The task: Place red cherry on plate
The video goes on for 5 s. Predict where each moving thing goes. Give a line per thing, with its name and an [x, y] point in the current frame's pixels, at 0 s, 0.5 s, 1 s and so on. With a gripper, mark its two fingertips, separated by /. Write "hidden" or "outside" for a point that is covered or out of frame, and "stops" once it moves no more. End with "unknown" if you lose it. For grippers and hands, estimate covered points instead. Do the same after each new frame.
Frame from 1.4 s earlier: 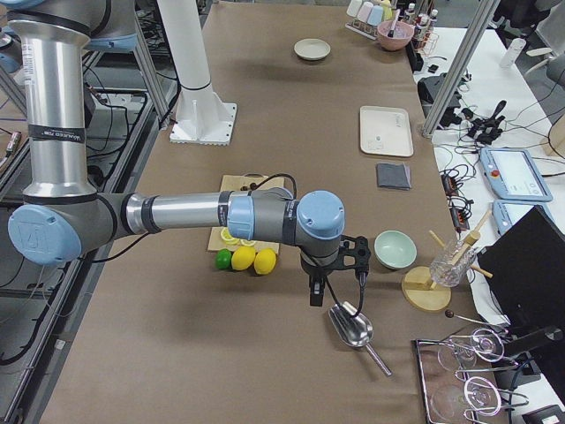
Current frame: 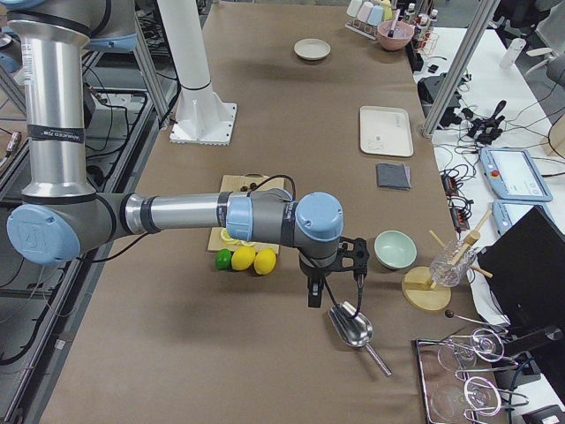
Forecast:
cream round plate: [312, 49] [312, 49] [312, 49] [312, 49] [312, 49] [312, 49] [312, 49] [314, 49] [321, 47] [327, 45] [335, 53]
robot's left gripper: outside outside outside/[314, 0] outside/[316, 1] [325, 12]/[322, 20] [324, 30]/[321, 36] [320, 36]/[316, 42] [317, 41]/[314, 46] [315, 45]/[314, 47] [319, 42]/[319, 42] [341, 37]/[341, 37]

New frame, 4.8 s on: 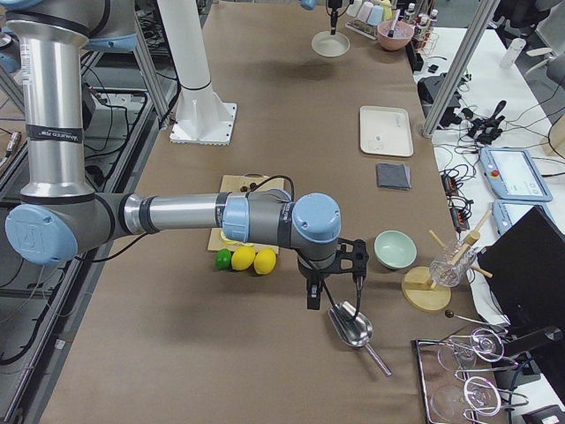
cream round plate: [330, 44] [341, 61] [333, 91] [317, 111] [303, 122] stops
robot's left gripper: [330, 37]/[330, 38] [343, 47]/[344, 47] [326, 85]/[326, 85] [306, 108]/[306, 109] [298, 114]/[298, 114] [300, 111]/[301, 112] [308, 99]/[310, 104] [319, 87]/[320, 95] [325, 81]/[325, 89] stops
robot's right gripper: [317, 267]/[315, 302] [317, 266]/[315, 300] [319, 264]/[318, 298] [322, 256]/[320, 289] [333, 229]/[330, 260] [329, 184]/[324, 210] [307, 172]/[301, 195] [275, 171]/[274, 192] [254, 170]/[256, 189] [248, 179]/[250, 195] [246, 188]/[246, 191]

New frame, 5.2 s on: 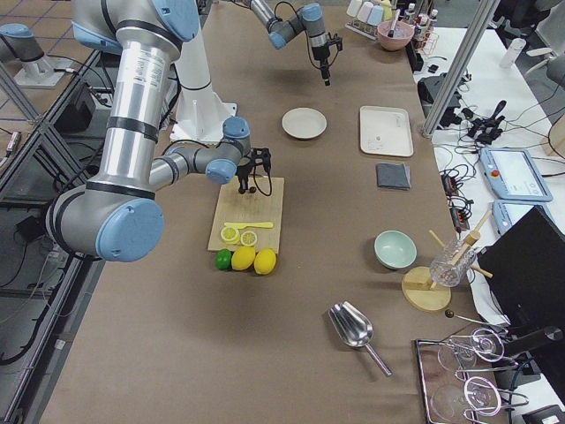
pair of dark red cherries: [247, 190] [258, 172] [283, 146] [308, 122] [304, 122] [300, 123] [298, 124] hidden [298, 124] stops
robot's left gripper: [326, 80]/[326, 88] [327, 79]/[326, 87] [333, 68]/[331, 77] [337, 48]/[334, 56] [341, 35]/[338, 44] [341, 33]/[338, 42] [337, 31]/[334, 39] [334, 17]/[331, 25] outside/[330, 2] outside outside
robot's right gripper: [246, 189]/[246, 189] [254, 173]/[254, 174] [283, 141]/[283, 141] [307, 120]/[307, 121] [306, 123]/[306, 123] [298, 121]/[299, 124] [313, 113]/[313, 126] [322, 152]/[325, 171] [328, 216]/[333, 241] [311, 254]/[312, 284] [306, 266]/[305, 298]

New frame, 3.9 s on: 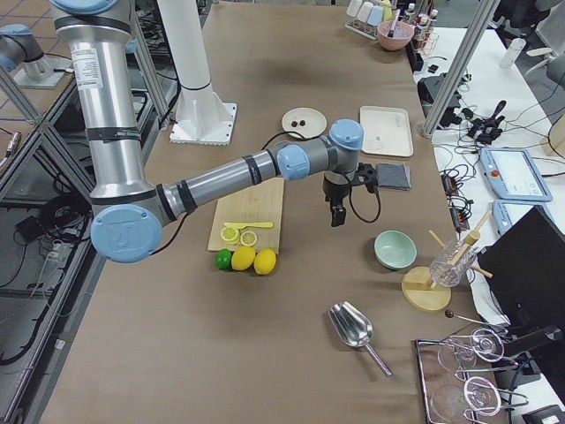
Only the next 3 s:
robot's left gripper: outside/[331, 7] outside outside stops
robot's right gripper: [328, 204]/[334, 227] [315, 248]/[317, 278] [306, 265]/[305, 296] [308, 268]/[305, 299] stops

